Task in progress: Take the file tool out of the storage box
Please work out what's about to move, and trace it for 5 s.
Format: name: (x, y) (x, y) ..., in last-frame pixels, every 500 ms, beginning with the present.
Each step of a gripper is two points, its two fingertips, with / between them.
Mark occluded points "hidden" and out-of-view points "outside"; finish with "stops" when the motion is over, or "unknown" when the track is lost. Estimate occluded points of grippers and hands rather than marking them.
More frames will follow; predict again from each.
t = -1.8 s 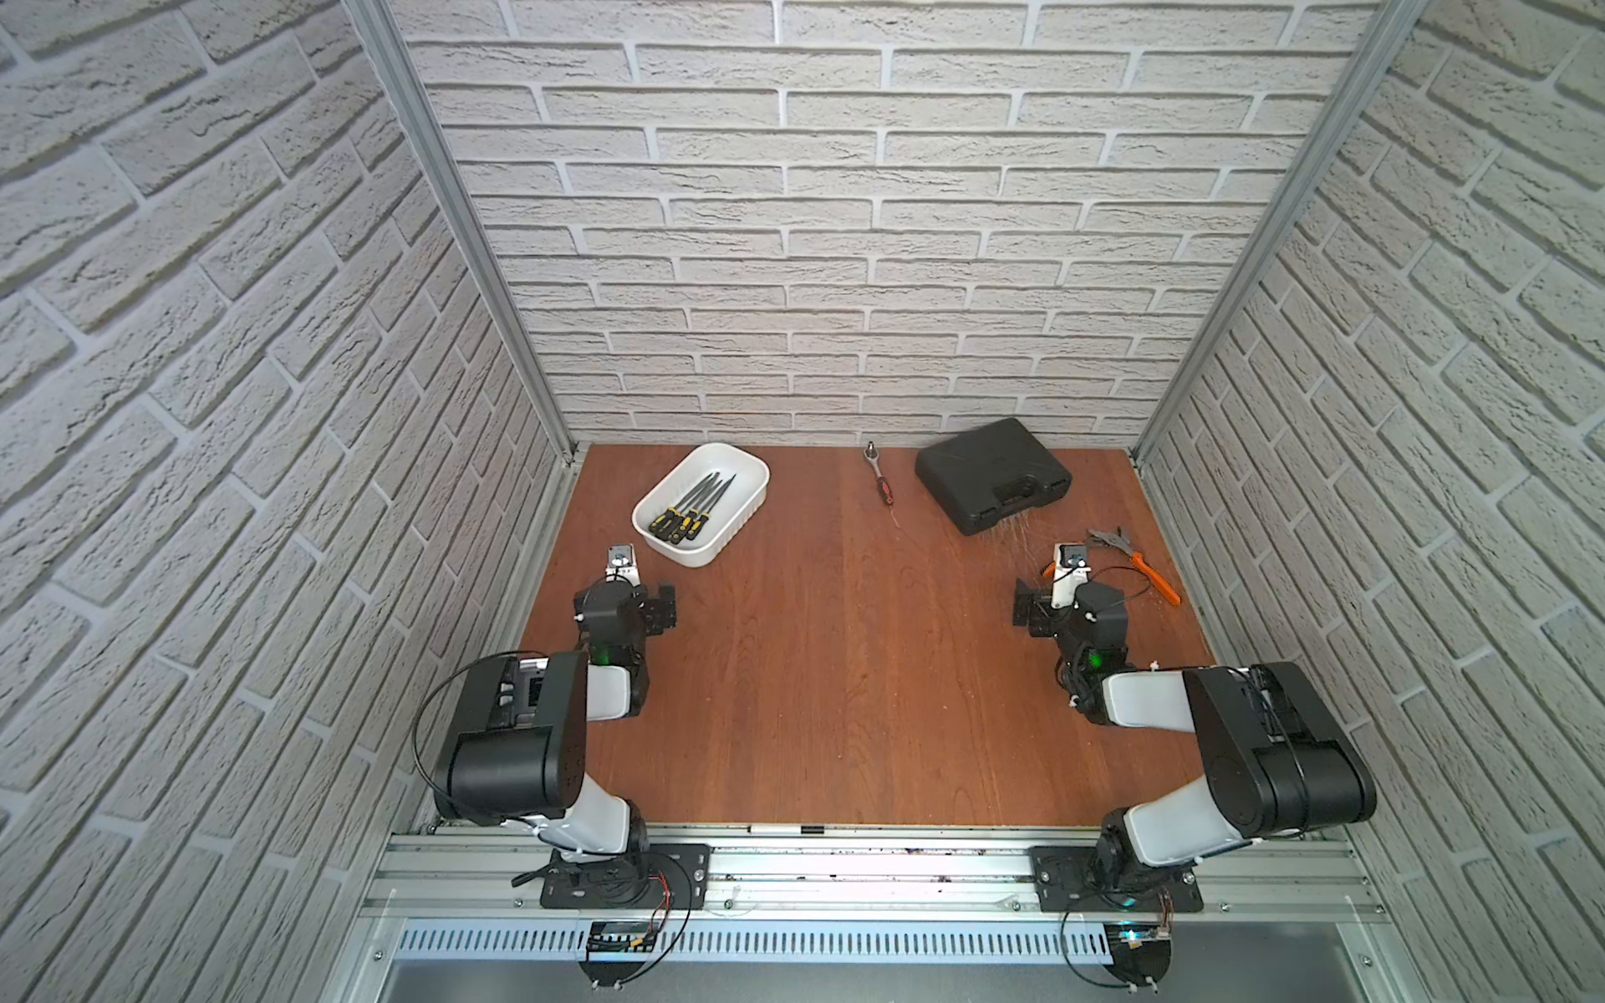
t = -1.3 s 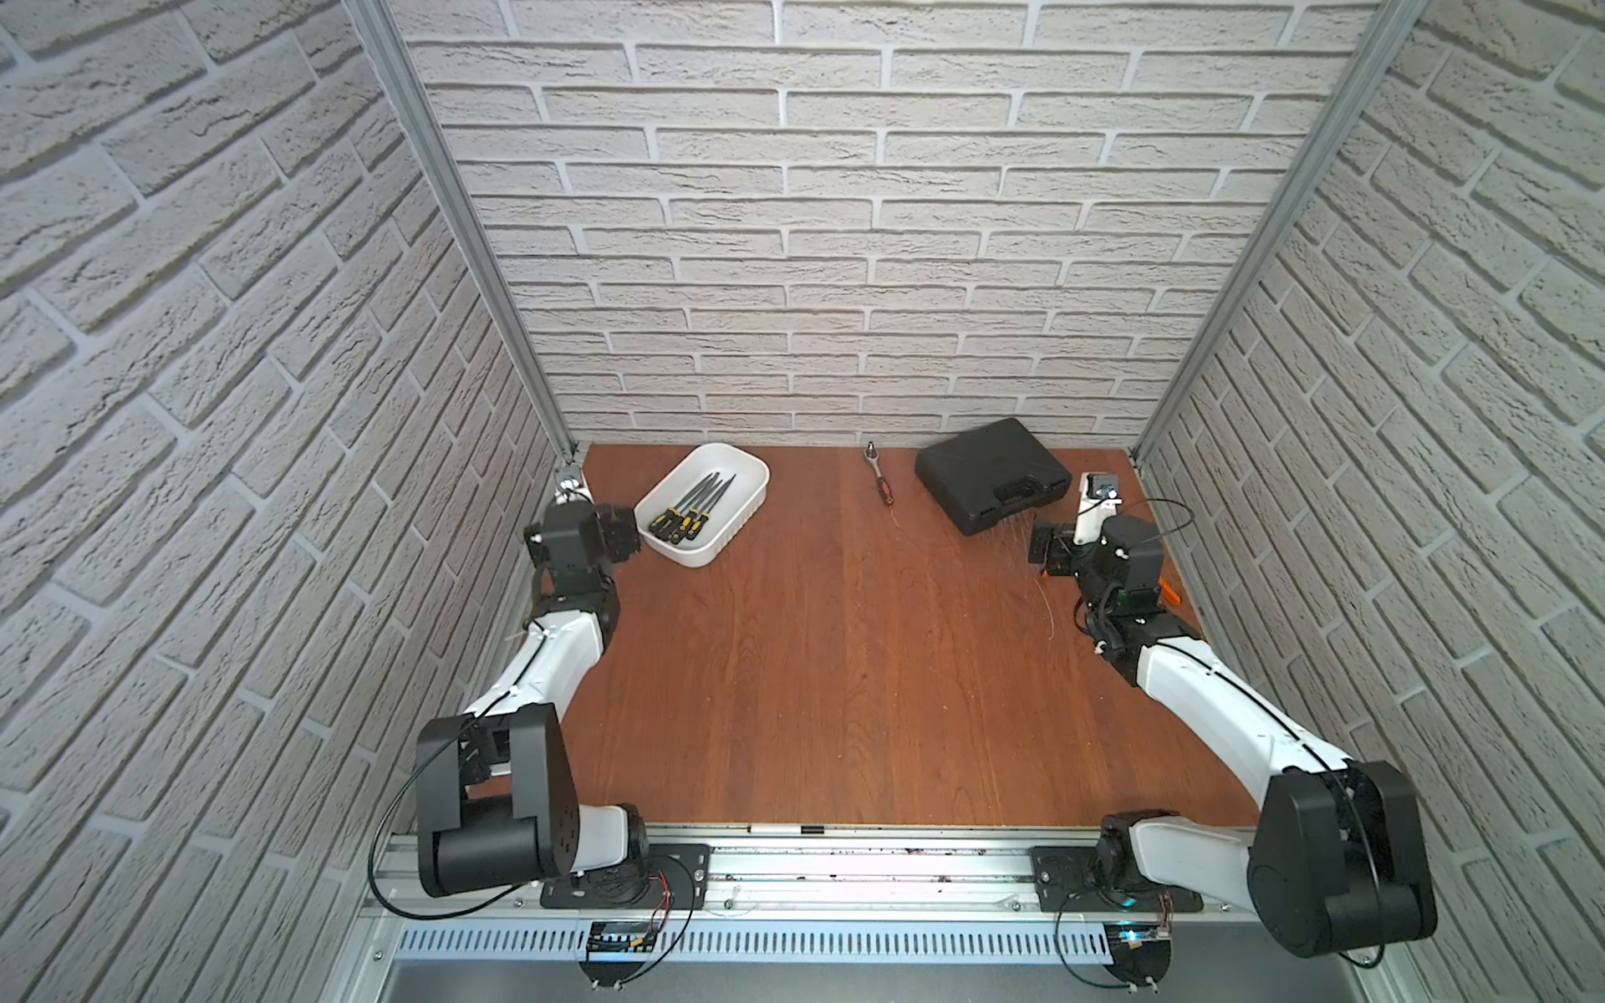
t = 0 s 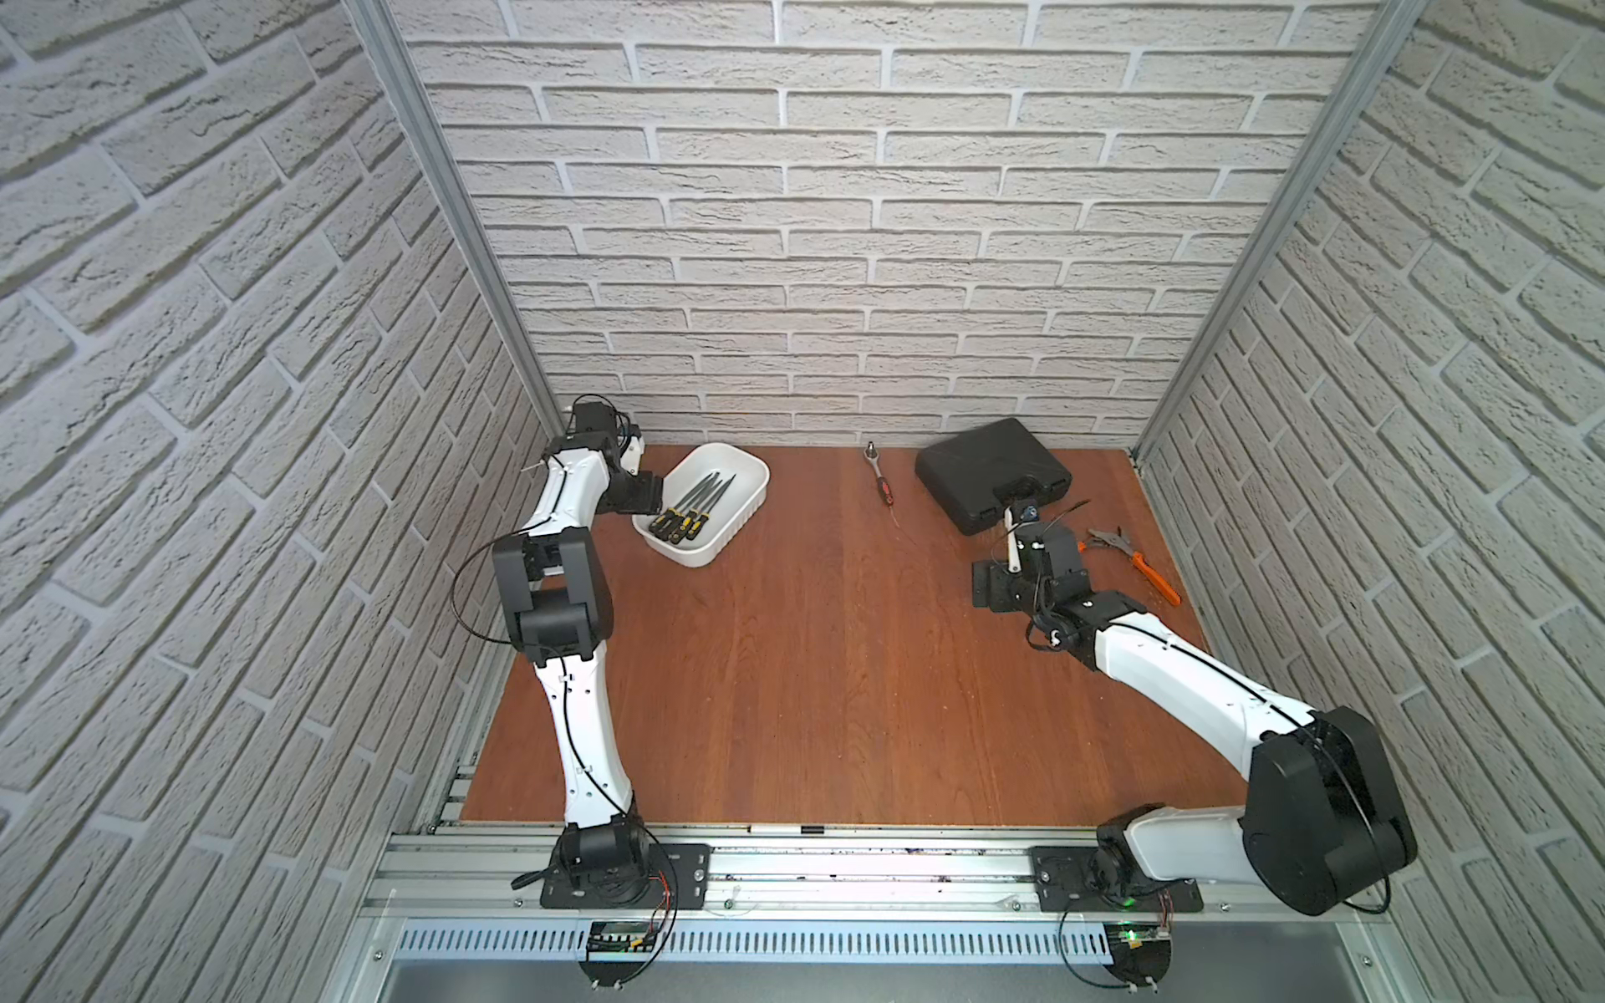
white plastic storage box: (700, 504) (700, 504) (700, 499) (729, 507) (773, 562) (815, 613) (823, 622) (823, 622) (823, 622) (819, 624) (793, 634)
file with black and yellow handle: (692, 504) (692, 504) (693, 501) (719, 515) (759, 568) (799, 614) (807, 622) (807, 622) (807, 622) (806, 624) (795, 633)
file with black and yellow handle: (695, 509) (695, 509) (697, 506) (726, 516) (766, 569) (805, 618) (812, 627) (812, 627) (812, 627) (810, 629) (794, 640)
file with black and yellow handle: (697, 512) (697, 512) (700, 508) (729, 518) (769, 572) (807, 623) (815, 632) (815, 632) (815, 632) (812, 634) (791, 644)
robot's left gripper: (624, 500)/(664, 496) (637, 491)/(659, 488) (650, 496)/(660, 495) (675, 515)/(679, 515) (721, 576)/(726, 576) (758, 602)/(761, 604) (739, 551)/(785, 576) (674, 563)/(730, 559) (664, 588)/(721, 578) (660, 595)/(717, 585) (664, 601)/(719, 591)
robot's right gripper: (973, 572)/(1029, 569) (974, 574)/(1026, 571) (975, 576)/(1027, 573) (974, 581)/(1026, 578) (961, 585)/(1012, 579) (949, 583)/(1000, 575) (889, 547)/(931, 521) (801, 584)/(819, 539) (784, 598)/(790, 547) (782, 609)/(785, 568) (780, 592)/(780, 591)

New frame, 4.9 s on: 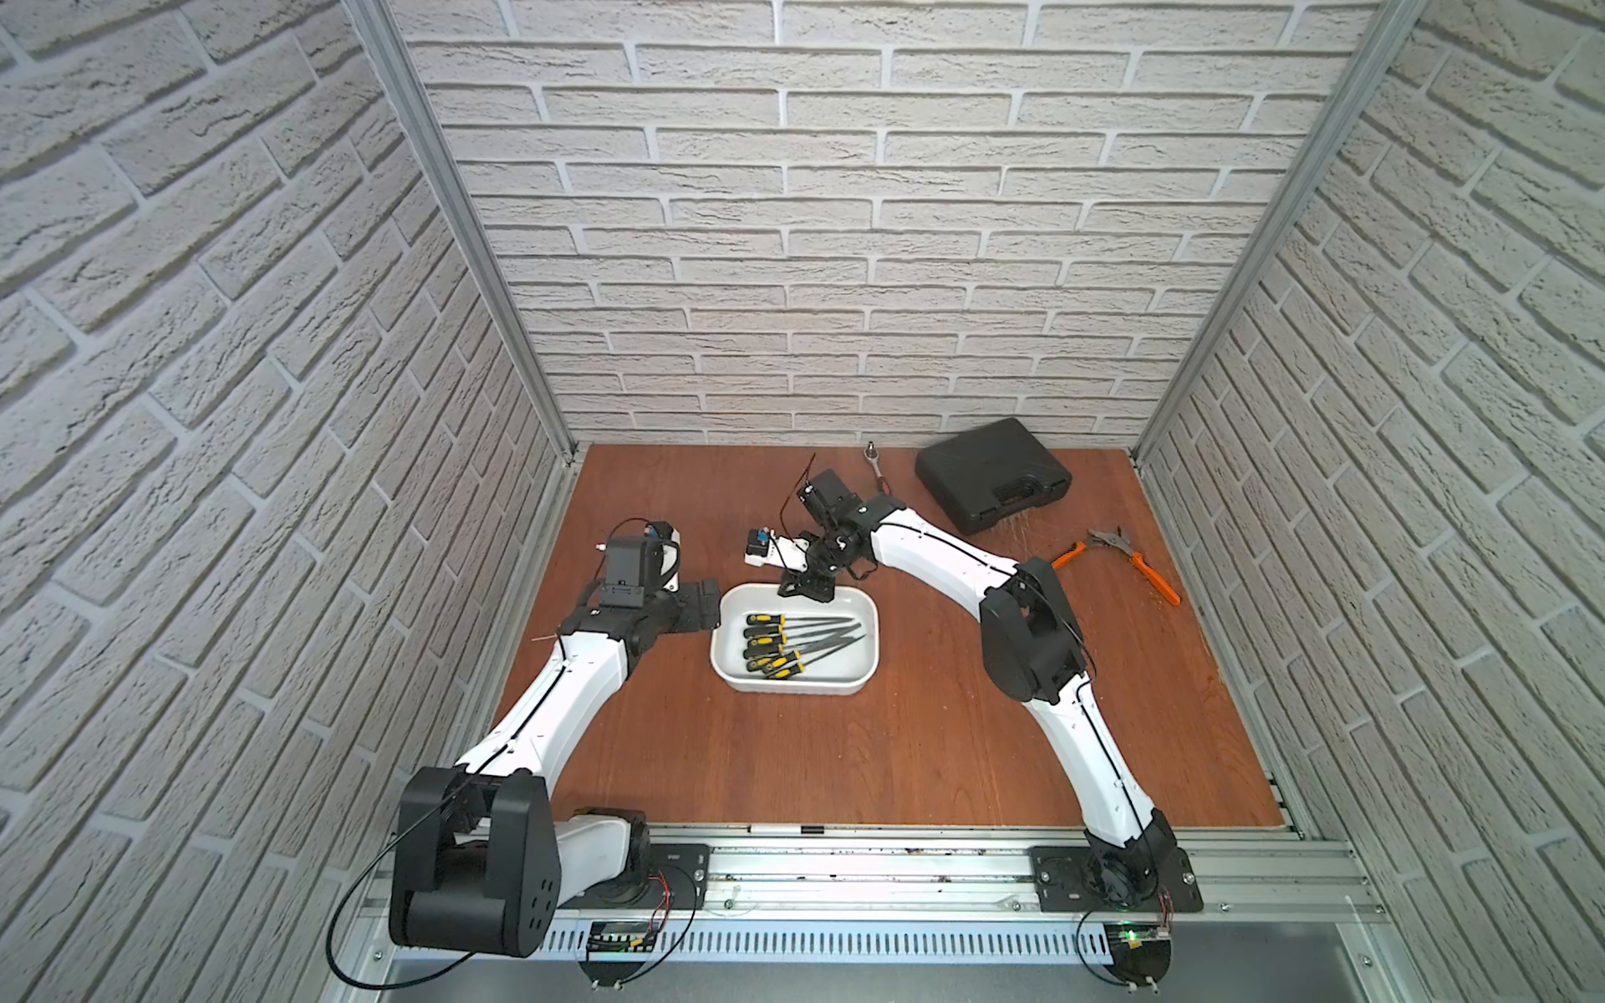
white plastic storage box: (795, 637) (779, 618) (763, 603) (754, 589) stops
file with black and yellow handle: (798, 634) (781, 625) (764, 605) (758, 591) stops
file with black and yellow handle: (798, 642) (774, 628) (758, 607) (753, 591) stops
file with black and yellow handle: (795, 647) (769, 628) (754, 606) (748, 589) stops
robot's right gripper: (781, 595)/(781, 591) (790, 575)/(792, 573) (797, 578)/(800, 578) (799, 569)/(803, 570) (788, 556)/(819, 557) (731, 509)/(756, 503) (754, 567)/(772, 561) (764, 570)/(781, 564) (762, 577)/(779, 572) stops

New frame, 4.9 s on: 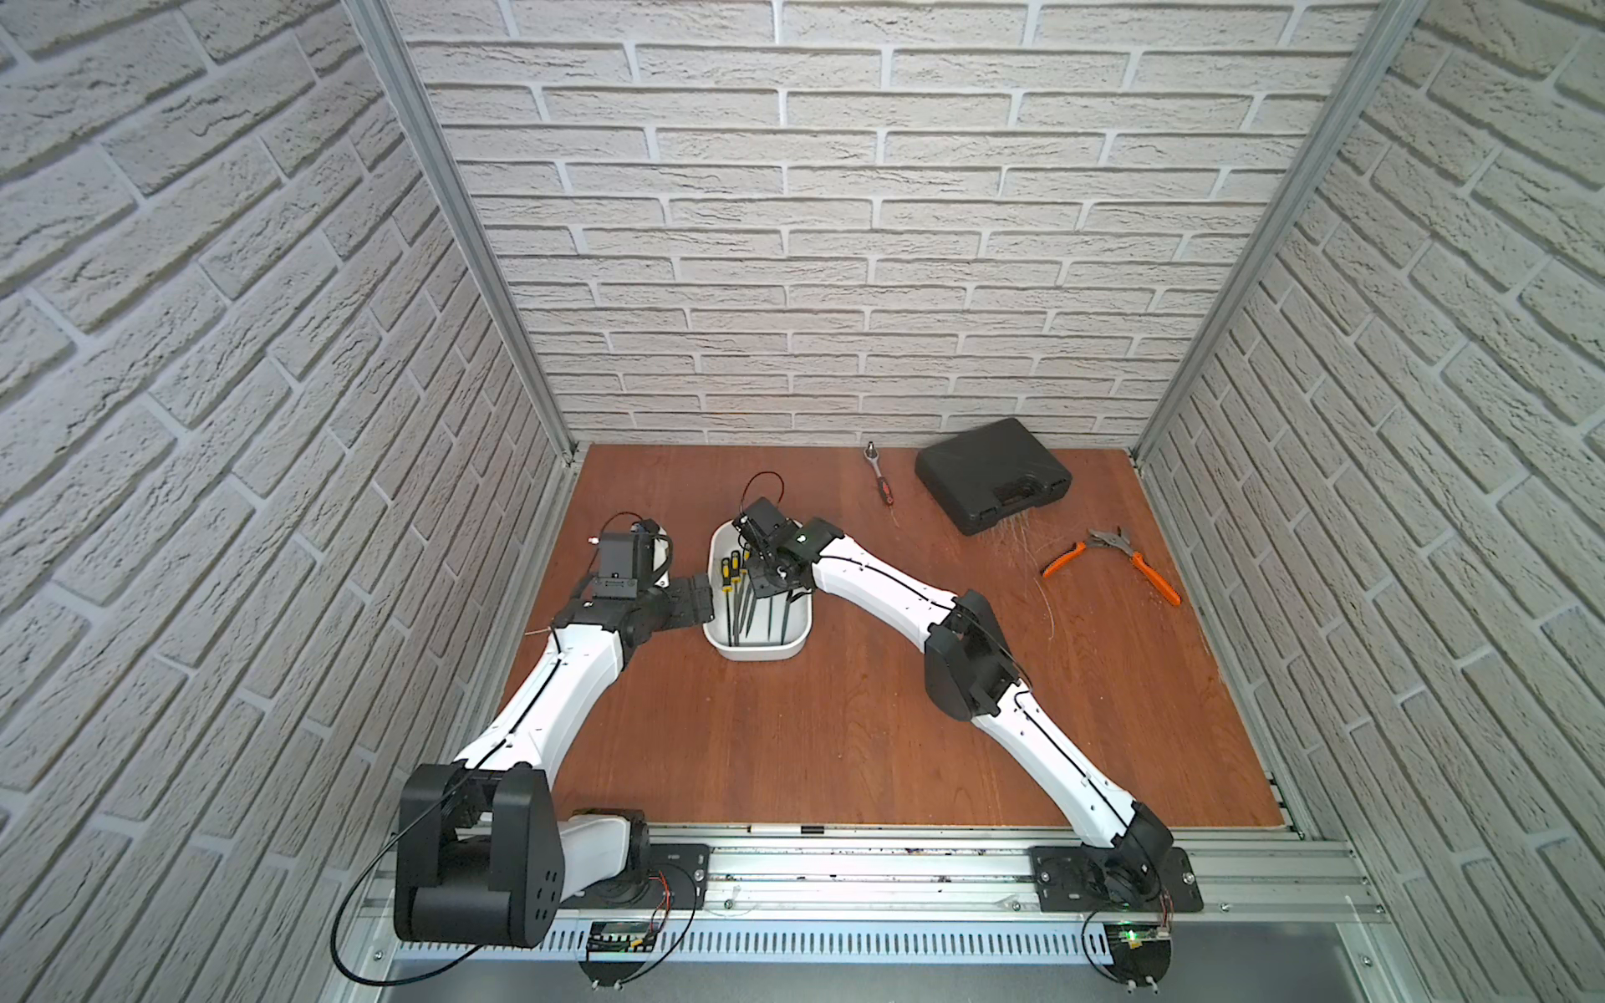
file with black and yellow handle: (767, 587) (777, 587) (792, 580) (868, 558) (880, 608) (880, 619) stops
robot's right gripper: (768, 580)/(778, 577) (774, 580)/(778, 578) (768, 566)/(774, 564) (848, 543)/(854, 542) (878, 602)/(884, 601) (868, 614)/(889, 609) (883, 583)/(884, 583) (892, 579)/(893, 579) (874, 577)/(875, 577) (850, 579)/(866, 575) (751, 532)/(770, 527)

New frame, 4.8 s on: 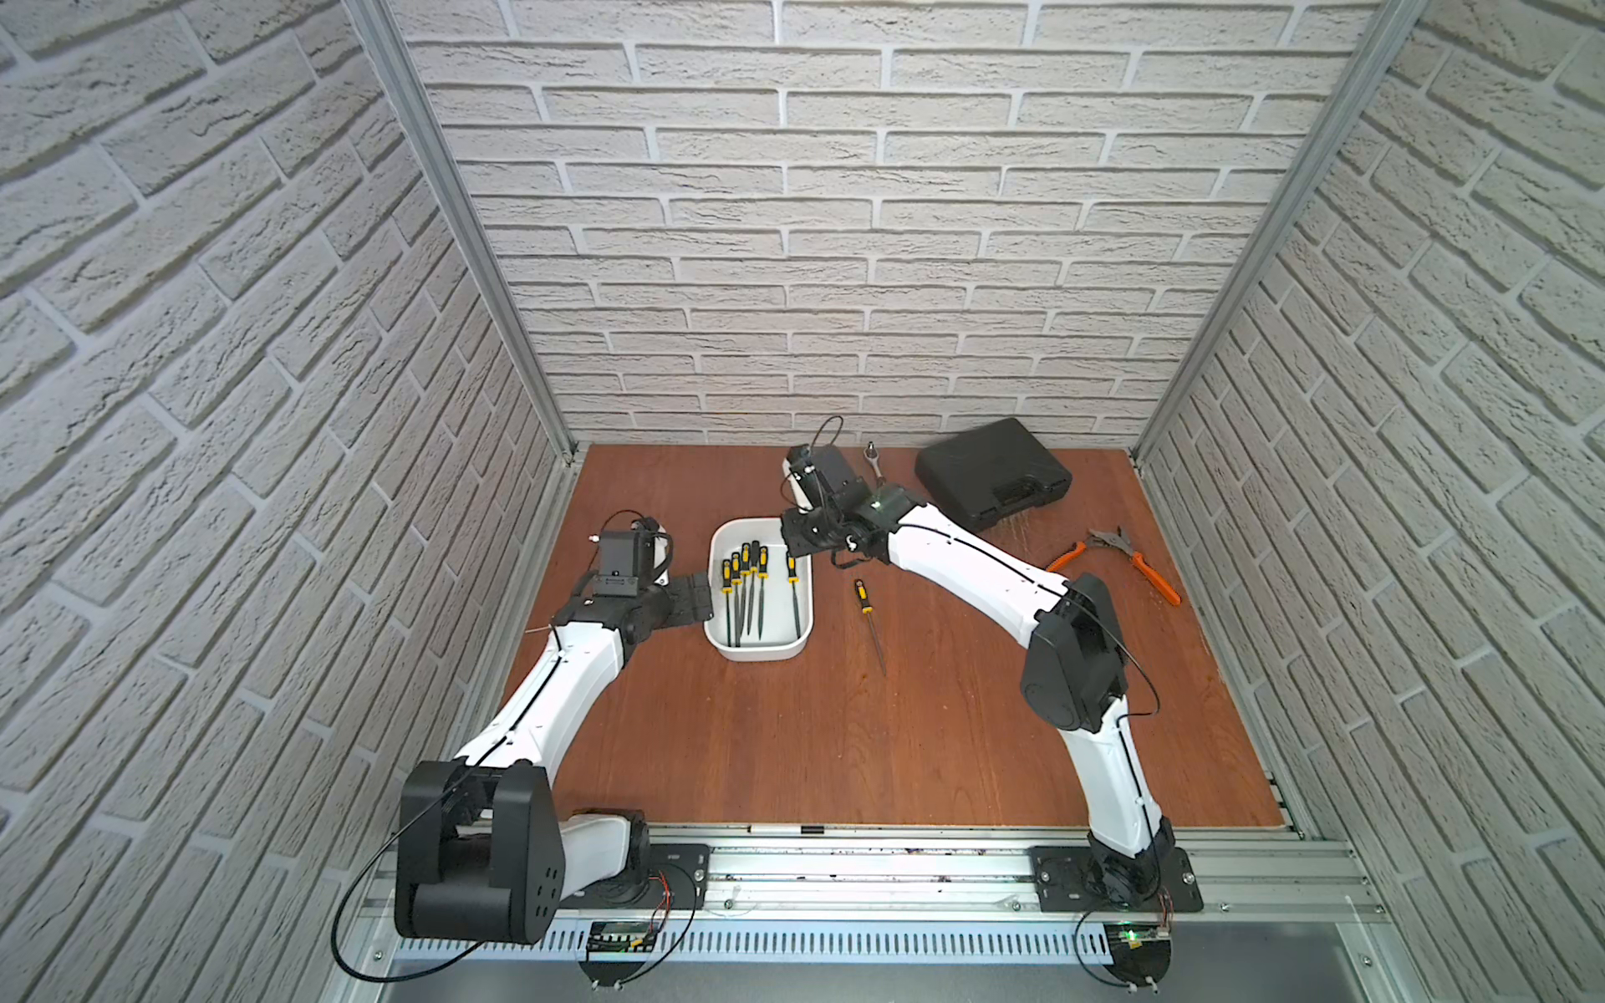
file with black and yellow handle: (762, 589) (762, 589) (762, 589) (762, 589) (762, 589) (767, 589) (770, 587) (770, 561) (865, 554) (883, 588) (885, 615)
robot's right gripper: (784, 534)/(803, 529) (755, 569)/(773, 564) (752, 562)/(769, 558) (756, 573)/(773, 568) (759, 575)/(773, 570) (763, 575)/(775, 570) (764, 575)/(770, 573) (760, 547)/(767, 544) (846, 535)/(853, 533) (886, 587)/(894, 585) (879, 601)/(886, 599)

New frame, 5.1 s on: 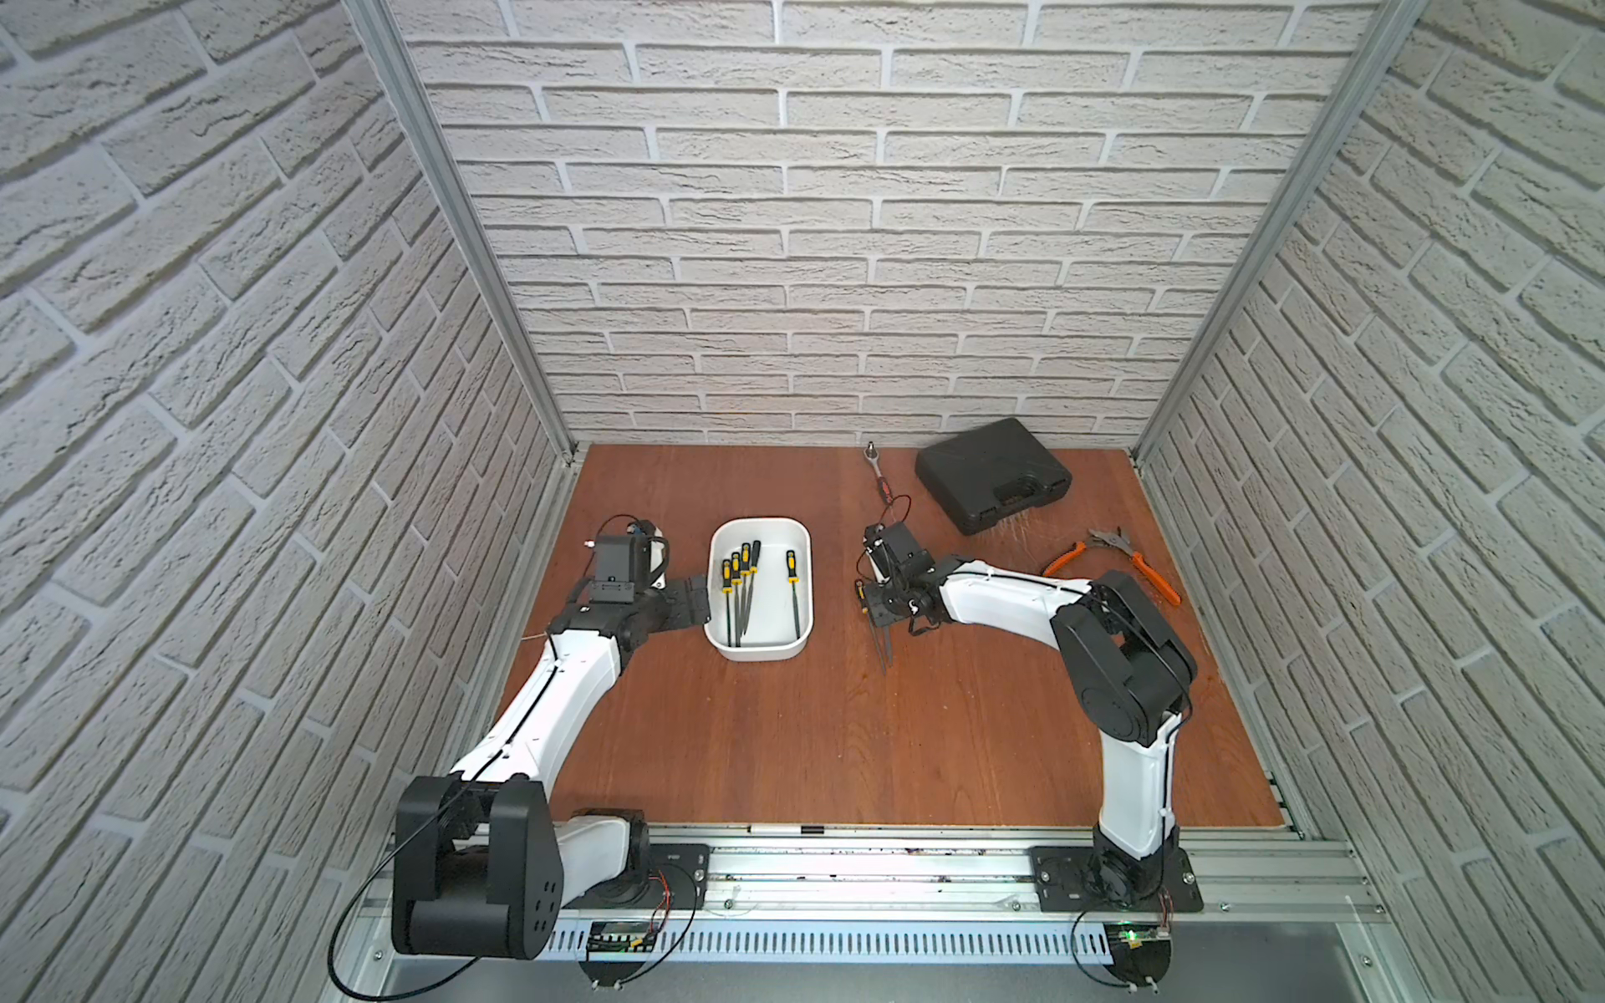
robot's right gripper: (878, 603)/(885, 600) (874, 606)/(880, 604) (871, 600)/(889, 594) (818, 532)/(838, 526) (745, 575)/(764, 568) (744, 568)/(760, 564) (753, 570)/(766, 566) stops

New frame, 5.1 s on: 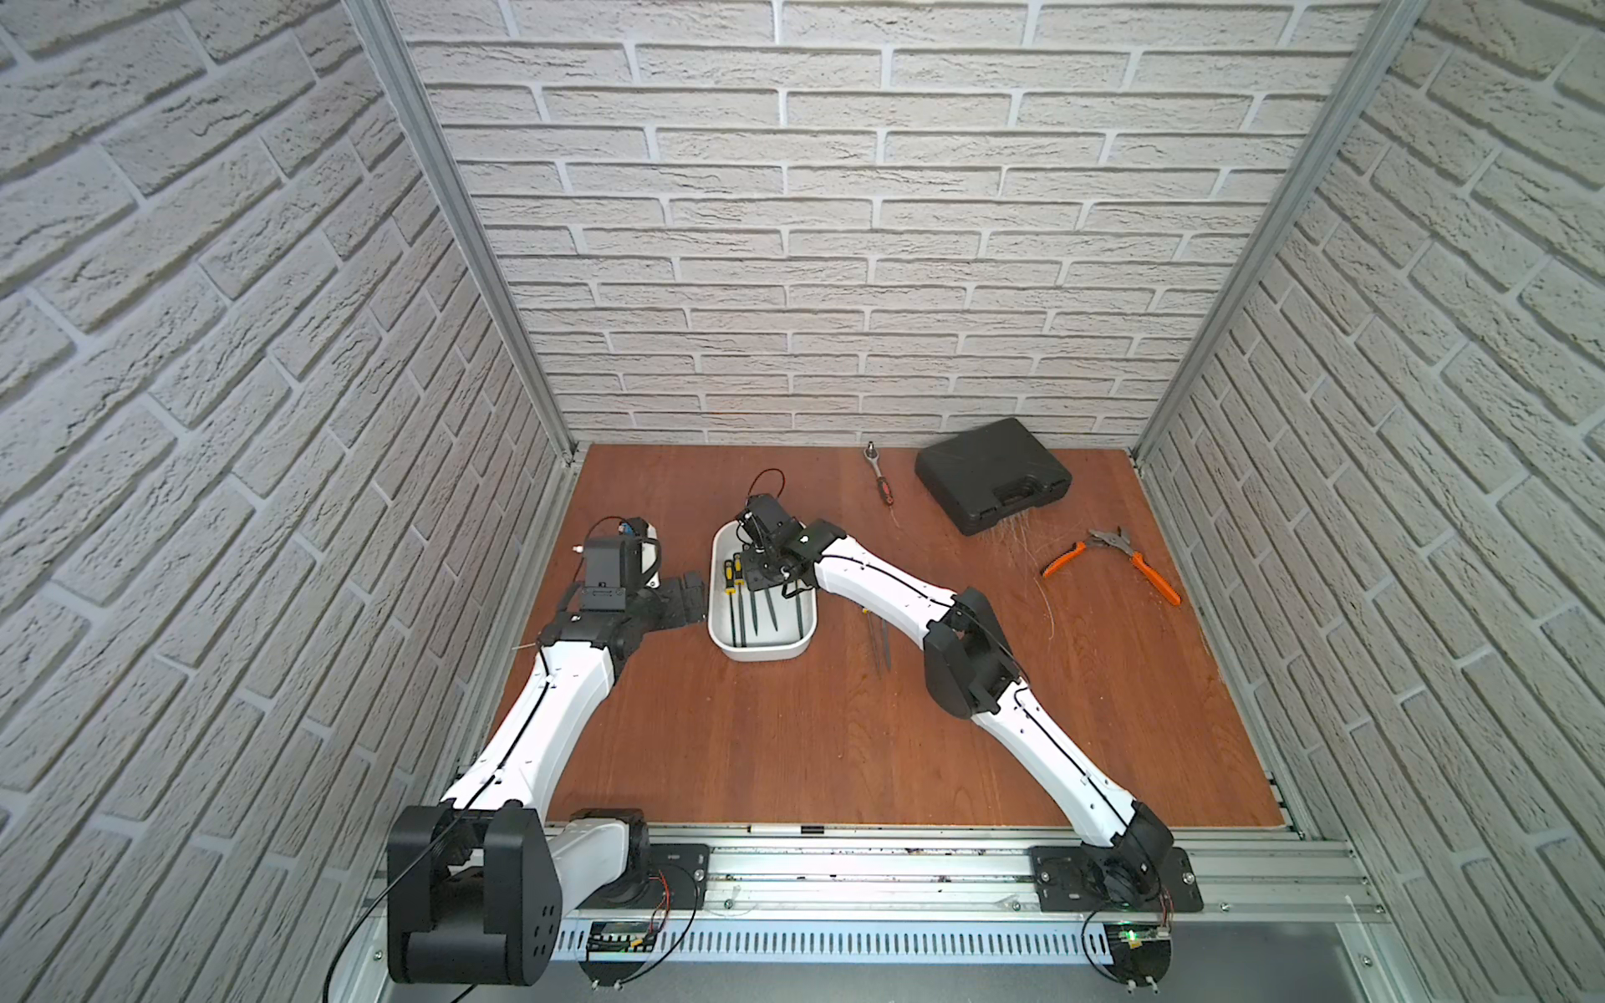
file with black and yellow handle: (767, 584) (795, 564) (913, 594) (912, 607) (908, 615) (908, 618) stops
robot's right gripper: (758, 570)/(764, 569) (776, 544)/(782, 542) (901, 571)/(907, 570) (910, 596)/(916, 595) (896, 607)/(912, 603) (913, 574)/(914, 574) (919, 587)/(920, 587) (898, 582)/(899, 582) (892, 582)/(904, 580) (897, 597)/(913, 595) (882, 586)/(898, 584)

